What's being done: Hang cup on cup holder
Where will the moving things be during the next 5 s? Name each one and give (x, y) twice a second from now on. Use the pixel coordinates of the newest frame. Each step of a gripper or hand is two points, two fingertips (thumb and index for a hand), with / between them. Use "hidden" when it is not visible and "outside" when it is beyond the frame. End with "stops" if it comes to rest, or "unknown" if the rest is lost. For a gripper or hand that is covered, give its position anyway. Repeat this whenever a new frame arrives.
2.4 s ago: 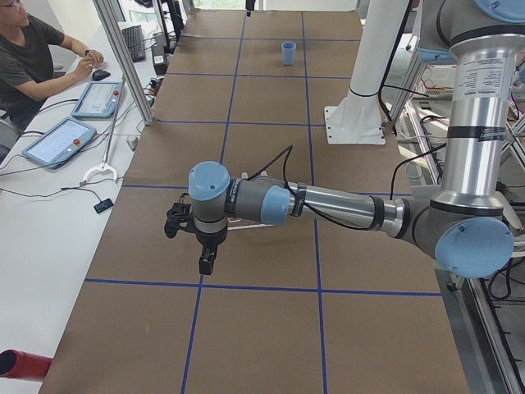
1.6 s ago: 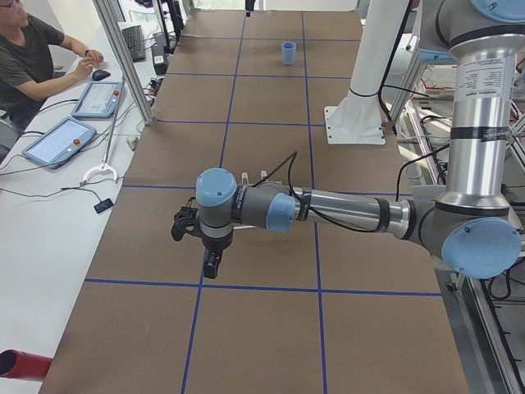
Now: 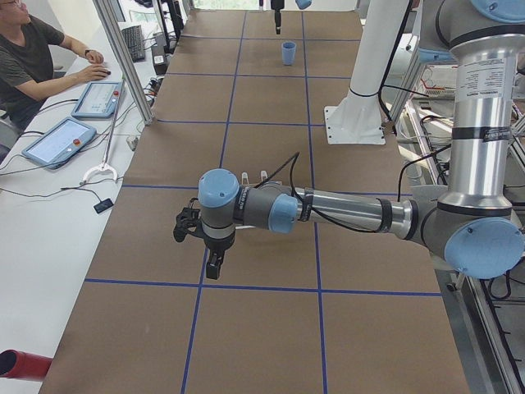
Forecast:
light blue cup: (289, 53) (289, 53) (289, 53) (289, 53) (289, 53) (279, 48) (269, 46) (257, 49) (252, 52) (260, 53) (268, 55)
hand on the left: (100, 67)/(110, 71) (100, 67)/(110, 71) (100, 67)/(110, 71) (101, 67)/(111, 71) (101, 66)/(110, 71) (95, 62)/(105, 66) (91, 60)/(100, 63) (89, 59)/(99, 62) stops
robot's left gripper: (215, 275)/(224, 247) (216, 275)/(225, 248) (217, 275)/(225, 247) (217, 275)/(225, 247) (217, 275)/(225, 247) (217, 265)/(224, 237) (217, 225)/(220, 198) (216, 196)/(217, 170) (217, 169)/(214, 144) (225, 139)/(220, 115) (246, 117)/(240, 94)
robot's right gripper: (276, 35)/(275, 33) (284, 42)/(282, 37) (286, 46)/(283, 40) (287, 48)/(285, 43) (286, 47)/(286, 47) (283, 40)/(283, 40) (266, 41)/(266, 41) (253, 41)/(253, 41) (252, 52)/(252, 52) (260, 62)/(260, 63) (267, 61)/(268, 61)

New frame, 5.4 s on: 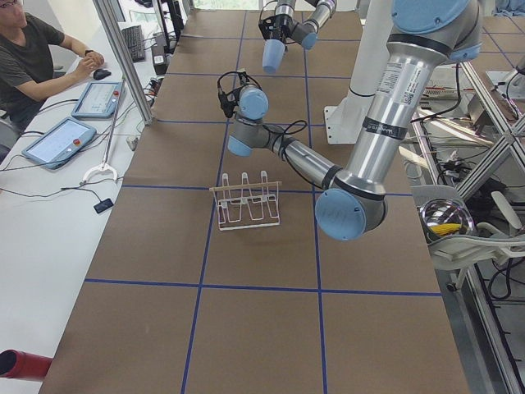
light blue cup: (273, 56) (276, 51) (279, 46) (281, 43) (283, 43) (285, 42) (284, 42) (284, 43) (284, 42) (284, 41) (277, 44)
robot's left gripper: (251, 101)/(243, 78) (256, 88)/(247, 66) (262, 81)/(251, 60) (267, 73)/(257, 51) (276, 69)/(265, 47) (281, 63)/(270, 41) (282, 63)/(271, 42) (285, 62)/(273, 40) (285, 61)/(274, 40) (285, 57)/(276, 40) (283, 56)/(274, 40)
robot's right gripper: (274, 58)/(275, 58) (278, 53)/(279, 54) (281, 47)/(282, 48) (283, 47)/(284, 48) (285, 47)/(285, 48) (287, 48)/(287, 49) (287, 49)/(287, 50) (285, 51)/(286, 52) (285, 50)/(286, 51) (280, 45)/(285, 54) (275, 33)/(284, 54)

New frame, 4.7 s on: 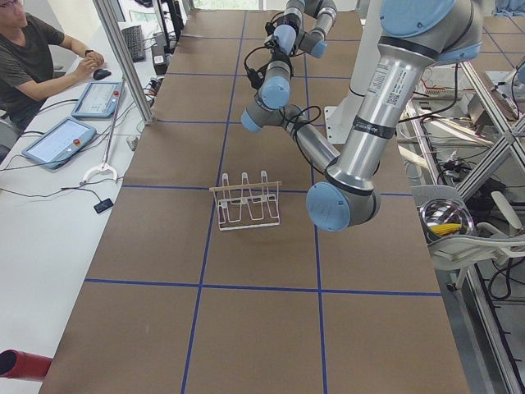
light blue cup: (284, 40) (275, 46) (268, 50) hidden hidden (200, 145) (206, 149) (215, 154) (224, 160) (226, 164) (223, 166)
robot's left gripper: (286, 56)/(276, 39) (280, 58)/(271, 41) (260, 72)/(255, 54) (238, 107)/(233, 87) (211, 132)/(207, 112) (201, 150)/(200, 130) (207, 157)/(208, 140) (228, 163)/(228, 149) (228, 163)/(229, 149) (223, 166)/(223, 153) (220, 168)/(220, 156)
robot's right gripper: (279, 42)/(285, 54) (274, 33)/(282, 53) (271, 38)/(276, 58) (268, 46)/(271, 62) (262, 49)/(264, 63) (255, 55)/(253, 61) (246, 58)/(243, 56) (242, 53)/(240, 47) (243, 44)/(240, 38) stops

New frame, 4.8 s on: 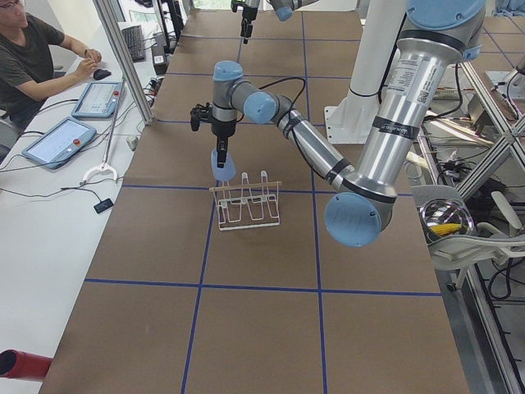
light blue cup: (223, 165) (223, 168) (222, 171) (223, 174) (226, 179) (228, 185) stops
robot's left gripper: (220, 167)/(221, 154) (218, 171)/(219, 158) (217, 174)/(219, 161) (221, 176)/(222, 163) (222, 179)/(223, 167) (224, 177)/(226, 162) (221, 182)/(223, 164) (220, 209)/(226, 188) (218, 224)/(225, 202) (219, 234)/(227, 211) (218, 232)/(227, 209)
robot's right gripper: (243, 44)/(240, 38) (242, 45)/(240, 38) (242, 45)/(239, 38) (242, 46)/(239, 39) (242, 46)/(239, 39) (241, 45)/(239, 39) (236, 36)/(235, 29) (237, 19)/(237, 11) (241, 7)/outside (247, 7)/outside (249, 8)/(248, 1)

